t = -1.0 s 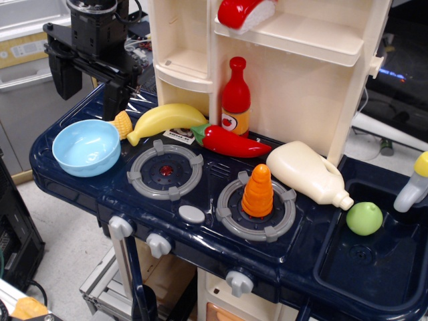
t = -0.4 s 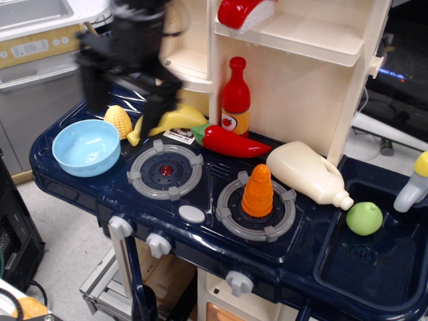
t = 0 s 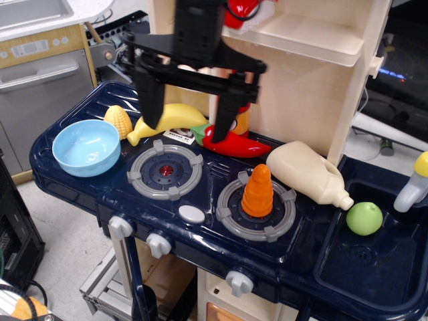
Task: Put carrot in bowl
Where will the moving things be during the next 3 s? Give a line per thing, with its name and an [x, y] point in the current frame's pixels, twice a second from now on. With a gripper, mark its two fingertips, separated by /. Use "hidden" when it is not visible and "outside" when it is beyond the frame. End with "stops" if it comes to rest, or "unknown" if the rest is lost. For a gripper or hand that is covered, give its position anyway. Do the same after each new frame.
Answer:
orange toy carrot: [258, 193] [258, 193] [258, 193] [245, 180] [223, 158] [142, 112] [79, 100]
black robot gripper: [152, 128]/[217, 142] [215, 152]/[277, 161] [242, 171]/[302, 176] [225, 175]/[275, 180] [205, 159]/[243, 167] [124, 115]/[157, 126] [61, 104]/[88, 116]

